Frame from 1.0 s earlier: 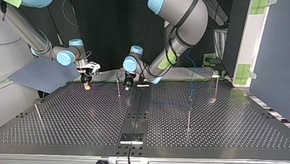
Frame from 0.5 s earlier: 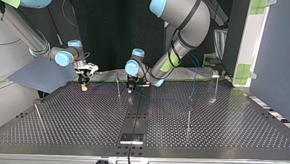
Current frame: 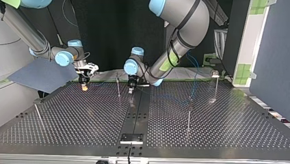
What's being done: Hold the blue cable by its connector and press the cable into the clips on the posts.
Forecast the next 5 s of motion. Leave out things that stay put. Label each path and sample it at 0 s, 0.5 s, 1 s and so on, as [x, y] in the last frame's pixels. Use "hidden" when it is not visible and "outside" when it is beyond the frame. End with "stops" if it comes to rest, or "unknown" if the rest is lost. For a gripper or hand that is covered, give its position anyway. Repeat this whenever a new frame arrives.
robot's left gripper: [132, 90] [129, 84] [128, 79] [123, 75] [121, 74] [121, 74] [120, 74] [124, 78] [130, 80] [135, 76] [140, 70]

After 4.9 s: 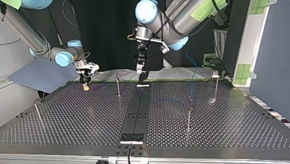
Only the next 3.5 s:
blue cable: [156, 98] [156, 96] [157, 92] stops
robot's left gripper: [139, 71] [147, 65] [156, 56] [159, 53] stops
robot's right gripper: [88, 86] [84, 90] [78, 97] stops

